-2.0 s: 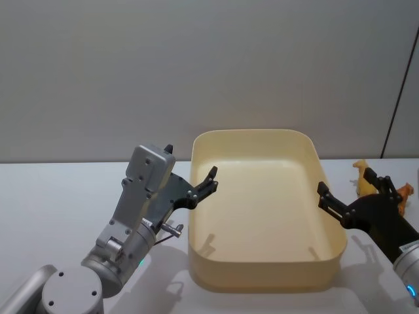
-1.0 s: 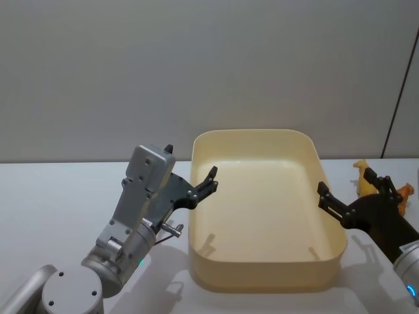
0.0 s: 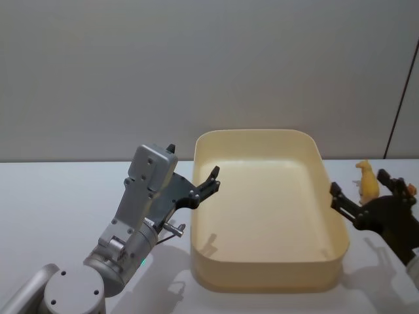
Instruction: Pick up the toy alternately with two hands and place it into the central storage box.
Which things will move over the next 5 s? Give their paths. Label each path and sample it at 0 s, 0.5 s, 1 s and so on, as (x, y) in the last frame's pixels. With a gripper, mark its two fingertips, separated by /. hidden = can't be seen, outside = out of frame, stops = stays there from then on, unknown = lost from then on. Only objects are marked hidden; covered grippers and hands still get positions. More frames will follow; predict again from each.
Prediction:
orange toy tiger: (399, 207) (399, 207) (399, 207) (399, 207) (399, 206) (398, 205) (408, 205) (417, 206) (386, 192) (332, 169) (297, 187)
robot's right gripper: (331, 185)/(375, 172) (382, 191)/outside (418, 194)/outside (399, 199)/outside (381, 206)/outside (382, 206)/(410, 203) (394, 207)/(408, 206) outside (401, 202)/(415, 199) (331, 173)/(344, 169) (276, 159)/(298, 149)

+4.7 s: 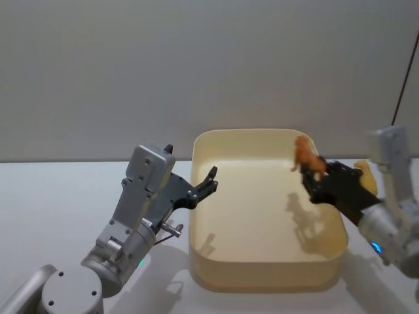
orange toy tiger: (310, 160) (288, 205) (283, 215) stops
yellow toy animal: (367, 185) (367, 185) (367, 185) (367, 185) (367, 185) (367, 185) (367, 185) (367, 185) (363, 181) (364, 164) (364, 148)
robot's right gripper: (307, 165)/(319, 161) (271, 159)/(300, 146) (310, 152)/(350, 140) (371, 164)/(415, 156) (386, 178)/outside (372, 185)/(414, 178) (354, 190)/(394, 182) (352, 189)/(379, 184) (357, 188)/(371, 185) (373, 176)/(386, 174) (377, 156)/(391, 155)

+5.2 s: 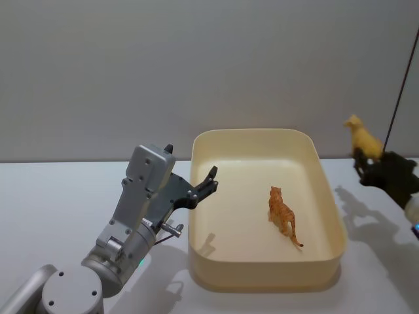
yellow toy animal: (365, 141) (316, 140) (292, 206) stops
robot's left gripper: (173, 147)/(215, 169) (173, 147)/(215, 169) (173, 147)/(215, 169) (173, 147)/(215, 169) (175, 146)/(217, 168) (179, 132)/(220, 153) (163, 131)/(203, 146) (149, 144)/(186, 157) (140, 161)/(176, 173) (139, 176)/(174, 188) (143, 184)/(168, 192)
robot's right gripper: (360, 151)/(374, 149) (308, 148)/(321, 144) (283, 149)/(313, 140) (324, 136)/(363, 130) (351, 130)/(393, 125) (360, 128)/(402, 124) (363, 127)/(405, 124) stops

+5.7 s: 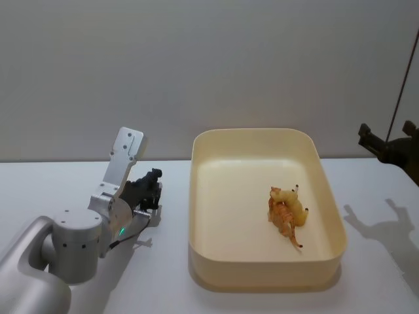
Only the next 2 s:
black toy animal: (149, 188) (166, 172) (183, 156) (206, 170) (228, 197)
robot's left gripper: (143, 182)/(155, 186) (146, 165)/(158, 169) (173, 148)/(185, 154) (198, 133)/(209, 142) (212, 113)/(230, 141)

